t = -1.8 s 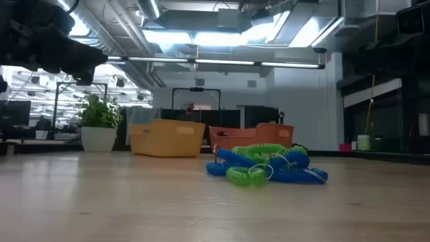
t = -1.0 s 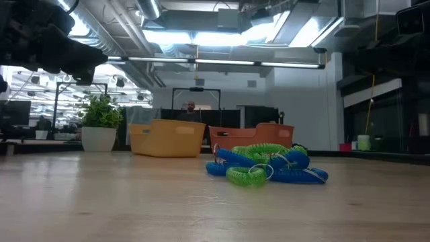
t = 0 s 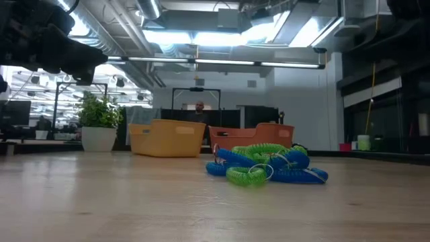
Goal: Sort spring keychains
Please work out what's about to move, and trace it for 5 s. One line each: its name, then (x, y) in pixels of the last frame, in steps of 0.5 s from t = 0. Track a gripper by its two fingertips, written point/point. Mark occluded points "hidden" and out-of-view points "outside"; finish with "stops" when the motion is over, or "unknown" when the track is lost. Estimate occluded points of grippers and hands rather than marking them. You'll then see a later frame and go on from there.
green spring keychain: (251, 152) (251, 152) (251, 152) (251, 152) (251, 152) (251, 152) (251, 152) (251, 152) (254, 151) (256, 148) (255, 135)
robot's right gripper: (365, 56)/(348, 58) (336, 55)/(320, 58) (315, 87)/(296, 88) (318, 129)/(295, 126) (287, 136)/(270, 134) (257, 138)/(249, 132) (257, 147)/(248, 140) (254, 157)/(246, 149) (255, 157)/(250, 154) (253, 156)/(251, 154) (253, 142)/(252, 142)

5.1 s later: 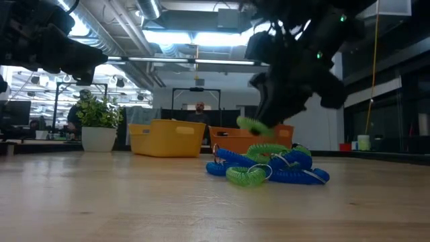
green spring keychain: (255, 126) (256, 68) (259, 22) (265, 3) (267, 2) (266, 4) (268, 16) (272, 32) (267, 57) (262, 85) (258, 102)
robot's right gripper: (254, 132)/(253, 131) (252, 68)/(252, 68) (255, 34)/(255, 34) (260, 3)/(260, 3) outside (265, 8)/(266, 8) (270, 22)/(271, 22) (272, 38)/(272, 38) (265, 62)/(266, 62) (259, 93)/(259, 93) (258, 110)/(258, 109)

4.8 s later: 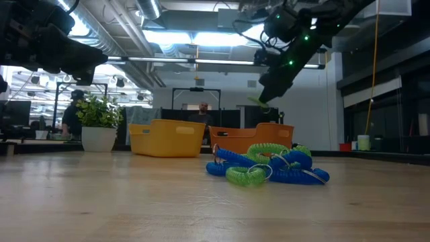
robot's right gripper: (258, 105)/(258, 104) (258, 111)/(259, 110) (258, 111)/(259, 109) (253, 112)/(254, 111) (246, 108)/(247, 107) (244, 98)/(242, 99) (260, 83)/(255, 86) (273, 119)/(266, 121) (254, 131)/(248, 132) (230, 140)/(223, 138) (233, 157)/(225, 153)

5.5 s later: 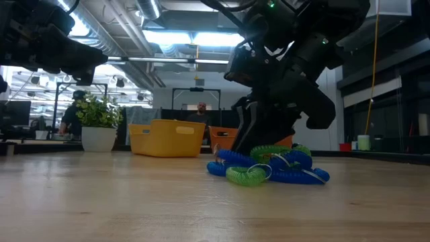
blue spring keychain: (239, 159) (239, 159) (237, 159) (231, 154) (235, 155) (234, 156) (233, 157) (236, 157) (233, 157) (227, 157) (206, 137)
blue spring keychain: (228, 169) (228, 169) (226, 169) (218, 168) (223, 167) (226, 165) (228, 164) (230, 163) (224, 164) (219, 164) (216, 164)
robot's right gripper: (236, 161)/(232, 159) (235, 161)/(233, 160) (229, 157)/(229, 157) (223, 139)/(222, 139) (225, 145)/(225, 145) (223, 158)/(223, 158) (223, 159)/(222, 157) (233, 166)/(232, 164) (233, 165)/(233, 165) (230, 163)/(230, 163) (208, 140)/(208, 140)

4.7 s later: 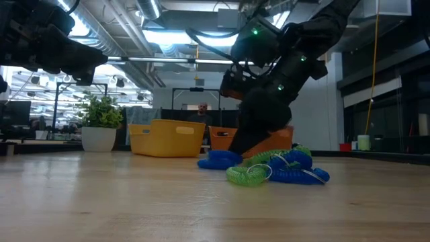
blue spring keychain: (225, 157) (196, 123) (166, 65) (150, 38) (153, 44) (164, 53) (177, 83) hidden hidden hidden hidden
robot's right gripper: (226, 160)/(226, 160) (198, 127)/(198, 127) (163, 69)/(163, 70) (152, 42)/(152, 43) (154, 49)/(154, 50) (167, 57)/(167, 57) (180, 84)/(180, 84) (181, 116)/(182, 116) (182, 119)/(184, 119) (181, 119)/(184, 119) (164, 95)/(166, 96)

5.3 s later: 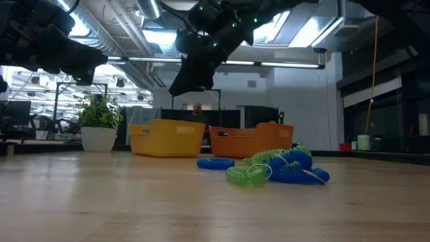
robot's right gripper: (170, 91)/(172, 94) (191, 98)/(191, 100) (222, 106)/(220, 108) (263, 112)/(260, 115) (306, 140)/(302, 142) (296, 156)/(292, 156) (272, 150)/(266, 147) (264, 162)/(258, 158) (271, 171)/(265, 168) (267, 171)/(267, 171) (255, 162)/(255, 161)

